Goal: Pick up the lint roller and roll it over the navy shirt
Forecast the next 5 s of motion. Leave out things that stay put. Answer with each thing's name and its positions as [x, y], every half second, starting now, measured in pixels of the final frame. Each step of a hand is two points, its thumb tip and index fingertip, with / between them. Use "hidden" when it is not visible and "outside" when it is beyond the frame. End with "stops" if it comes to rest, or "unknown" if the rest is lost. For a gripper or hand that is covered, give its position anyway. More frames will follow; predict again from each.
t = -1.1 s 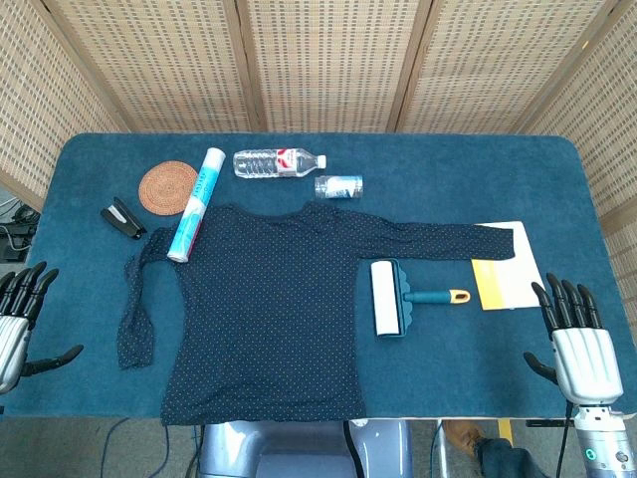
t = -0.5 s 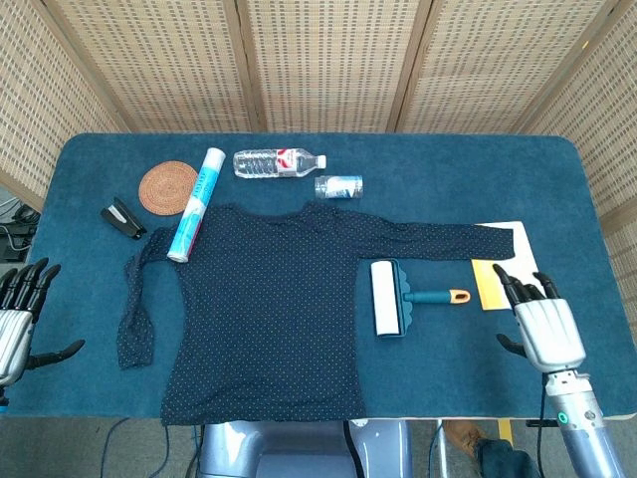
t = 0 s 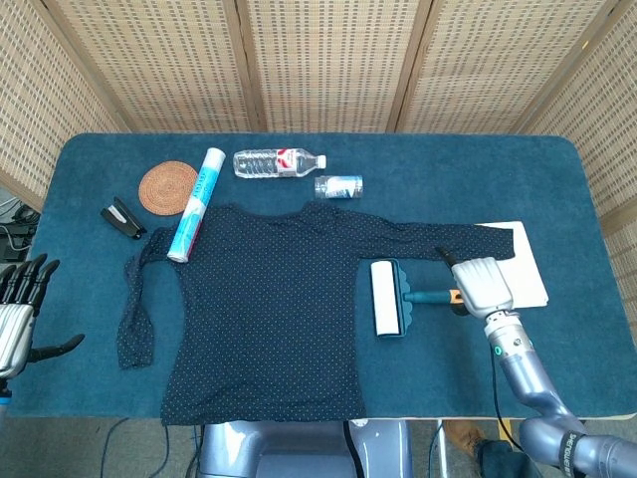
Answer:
teal lint roller with white roll: [406, 298] [406, 298] [406, 298] [406, 298] [400, 291] [391, 278] [382, 266] [372, 268] [339, 282] [312, 293] [318, 288]
left robot hand: [84, 336]/[59, 261] [85, 334]/[59, 259] [83, 332]/[58, 259] [83, 332]/[57, 257] [83, 332]/[57, 257] [83, 330]/[57, 255] [82, 327]/[56, 253] stops
right robot hand: [453, 308]/[437, 249] [435, 313]/[423, 271] [427, 306]/[416, 275] [422, 304]/[414, 284] [417, 296]/[410, 278] [407, 285]/[400, 265] [395, 273]/[389, 250] [389, 274]/[384, 253] [357, 291]/[353, 269] [331, 302]/[329, 279] [337, 298]/[334, 275]

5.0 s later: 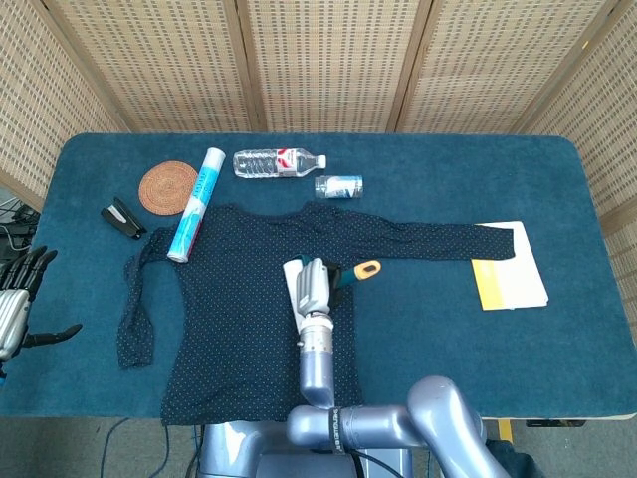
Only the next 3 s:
teal lint roller with white roll: [318, 288] [362, 275] [350, 282] [307, 301] [311, 299] [372, 274] [387, 267]
right robot hand: [337, 298]/[334, 275] [380, 284]/[377, 262] [369, 291]/[365, 268] [324, 310]/[320, 286] [331, 306]/[325, 283] [392, 281]/[386, 260] [417, 277]/[390, 234]

